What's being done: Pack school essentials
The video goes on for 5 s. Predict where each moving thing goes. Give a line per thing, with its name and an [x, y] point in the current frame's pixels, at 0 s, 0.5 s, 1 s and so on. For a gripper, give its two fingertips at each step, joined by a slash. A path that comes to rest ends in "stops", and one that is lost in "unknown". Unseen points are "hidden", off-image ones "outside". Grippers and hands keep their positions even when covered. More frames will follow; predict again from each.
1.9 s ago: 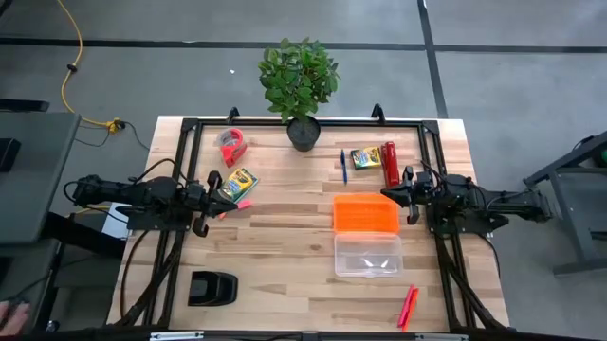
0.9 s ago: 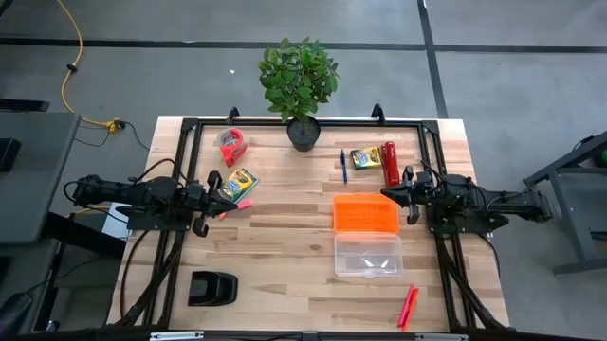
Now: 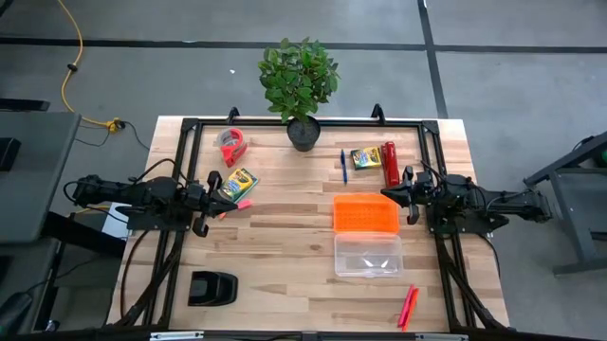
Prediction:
robot's right gripper: [380, 191]/[380, 191] [380, 191]/[380, 191] [380, 191]/[380, 191] [380, 191]/[380, 191] [380, 191]/[380, 191] [380, 191]/[380, 191] [380, 191]/[380, 191] [384, 183]/[384, 183] [414, 157]/[414, 157] [366, 154]/[367, 153] [342, 166]/[352, 164]

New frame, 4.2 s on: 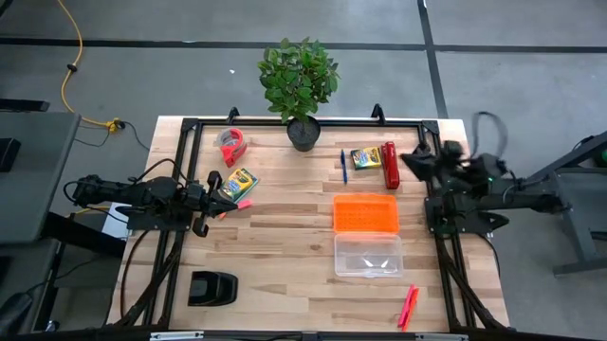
blue pen: [343, 166] [343, 166] [343, 166] [343, 166] hidden hidden [339, 191] [331, 193] [326, 189] [331, 204] [340, 231]
robot's left gripper: [237, 208]/[237, 208] [237, 208]/[237, 208] [237, 208]/[237, 208] [237, 208]/[237, 208] [237, 208]/[237, 208] [237, 208]/[237, 208] [235, 206]/[235, 206] [234, 191]/[234, 191] [271, 188]/[271, 188] [283, 192]/[283, 192] [282, 191]/[282, 191]
robot's right gripper: [395, 157]/[395, 157] [354, 154]/[359, 152] [342, 172]/[353, 171] [344, 174]/[351, 174] [350, 177]/[351, 177] [354, 173]/[354, 173] [355, 188]/[355, 188] [334, 205]/[334, 205] [328, 197]/[328, 197] [329, 195]/[329, 195] [359, 247]/[359, 247]

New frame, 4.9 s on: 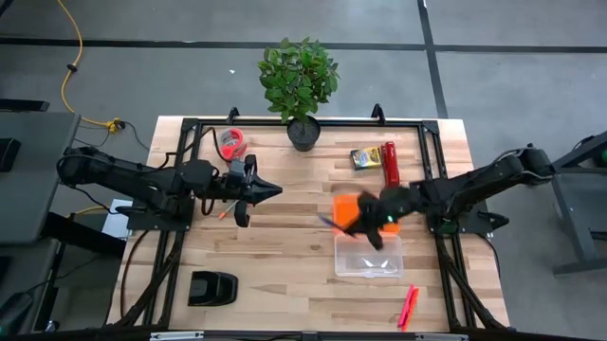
blue pen: [338, 227] [350, 246] [363, 264] [367, 248] [366, 241] stops
robot's left gripper: [282, 191]/[282, 191] [282, 190]/[282, 190] [283, 189]/[283, 189] [283, 189]/[283, 189] [283, 189]/[283, 189] [283, 188]/[283, 188] [278, 188]/[278, 188] [259, 182]/[259, 182] [261, 178]/[261, 179] [221, 172]/[230, 176] [223, 177]/[231, 181]
robot's right gripper: [347, 234]/[347, 234] [383, 261]/[383, 261] [375, 265]/[375, 265] [375, 249]/[375, 249] [374, 241]/[374, 240] [373, 242]/[374, 237] [358, 235]/[360, 223] [354, 179]/[356, 172] stops

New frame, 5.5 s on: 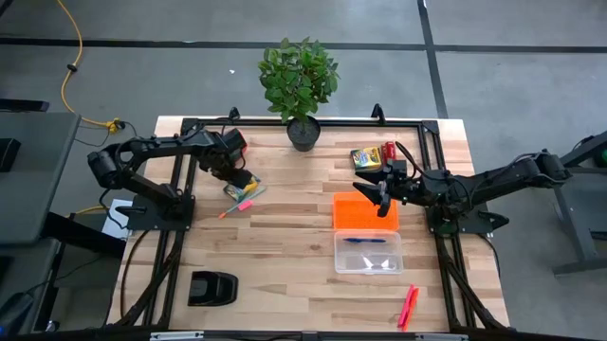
yellow and green crayon box: [242, 187] [242, 186] [249, 174] [256, 167] [272, 169] [286, 169] [296, 171] [301, 172] [313, 172] [352, 178] [356, 179]
robot's left gripper: [230, 181]/[235, 184] [233, 182]/[233, 182] [237, 172]/[237, 172] [245, 167]/[245, 167] [261, 170]/[261, 170] [276, 171]/[276, 171] [285, 174]/[285, 174] [288, 174]/[288, 174] [272, 162]/[275, 165] [231, 160]/[228, 168] [237, 159]/[236, 167]
robot's right gripper: [353, 183]/[355, 173] [352, 184]/[354, 174] [352, 184]/[354, 174] [335, 192]/[338, 185] [302, 186]/[312, 178] [294, 173]/[303, 168] [296, 173]/[305, 168] [298, 172]/[302, 170] [315, 169]/[317, 167] [352, 181]/[352, 178] [356, 181]/[356, 179]

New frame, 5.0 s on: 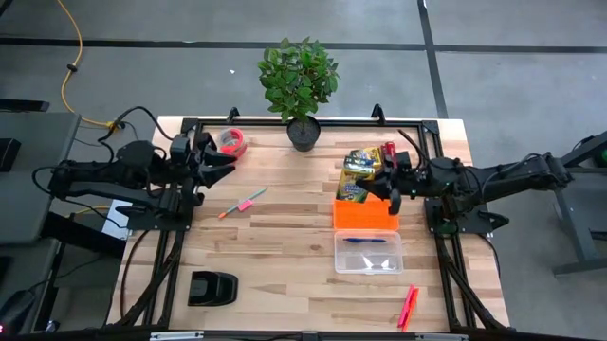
yellow and green crayon box: [356, 179] [376, 236] [392, 247] [395, 254] [391, 252] [390, 251] [392, 251] [392, 251] [388, 251] [384, 250] [381, 249]
robot's right gripper: [356, 181]/[356, 179] [375, 236]/[376, 234] [395, 246]/[397, 245] [392, 255]/[394, 254] [388, 250]/[390, 250] [384, 248]/[392, 247] [398, 237]/[408, 235] [411, 248]/[411, 247] [402, 253]/[402, 253] [398, 250]/[398, 250] [395, 254]/[395, 254]

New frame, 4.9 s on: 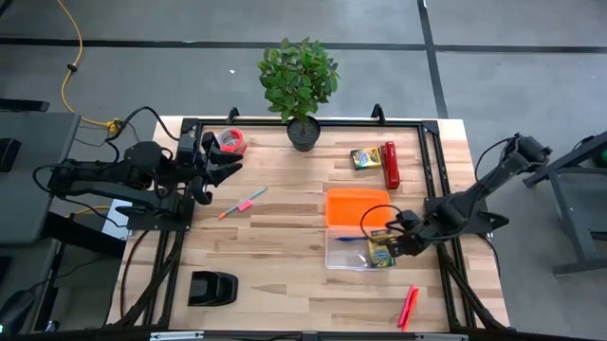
blue pen: [356, 239] [356, 239] [356, 239] [357, 238] [359, 238] [359, 237] [359, 239] [360, 241] [367, 238] [376, 235] [376, 235]
clear pencil case with orange lid: [358, 229] [358, 229] [358, 229] [360, 229] [361, 228] [361, 227] [362, 228] [364, 230] [369, 229] [375, 226] [377, 226]
robot's left gripper: [243, 158]/[243, 165] [280, 207]/[280, 207] [307, 241]/[307, 241] [327, 249]/[327, 249] [328, 248]/[328, 248] [328, 248]/[328, 248] [328, 247]/[328, 248] [329, 246]/[329, 246] [329, 243]/[329, 243] [331, 243]/[331, 243] [323, 205]/[323, 205]
robot's right gripper: [398, 252]/[398, 252] [395, 255]/[395, 255] [395, 255]/[395, 255] [394, 255]/[394, 255] [392, 253]/[392, 253] [407, 232]/[407, 232] [388, 233]/[388, 233] [375, 233]/[375, 233] [360, 250]/[360, 250] [375, 242]/[375, 242] [377, 196]/[377, 196]

